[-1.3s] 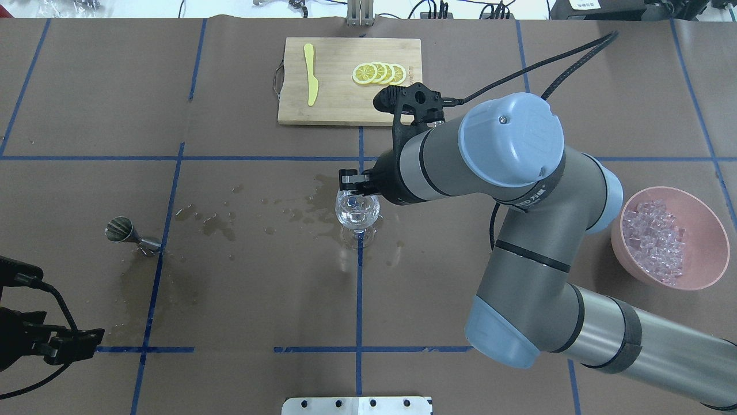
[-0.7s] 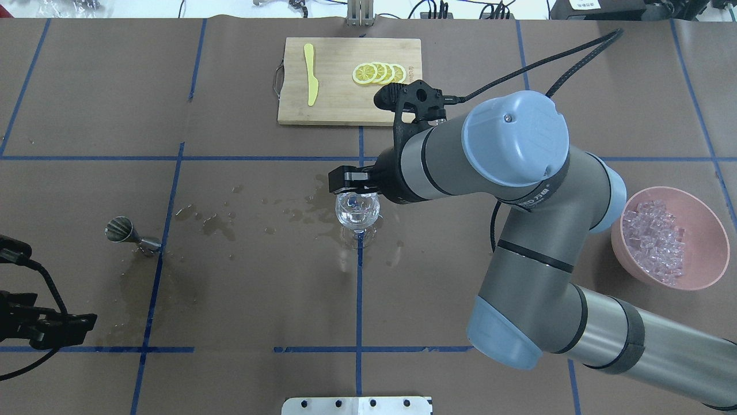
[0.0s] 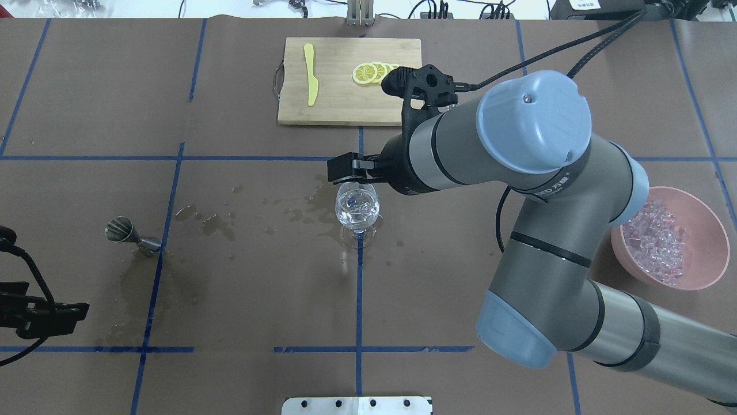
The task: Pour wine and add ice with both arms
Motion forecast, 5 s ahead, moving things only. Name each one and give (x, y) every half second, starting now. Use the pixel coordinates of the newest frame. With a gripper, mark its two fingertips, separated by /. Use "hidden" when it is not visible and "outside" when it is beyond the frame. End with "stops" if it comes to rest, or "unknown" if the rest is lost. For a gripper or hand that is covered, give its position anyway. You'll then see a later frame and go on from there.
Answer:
robot's left gripper: (26, 288)/(82, 309) outside/(36, 260) outside outside outside outside outside outside stops
robot's right gripper: (338, 177)/(390, 178) (389, 149)/(444, 156) (473, 124)/(529, 125) (578, 107)/(633, 95) (671, 94)/(722, 79) outside outside outside outside outside outside

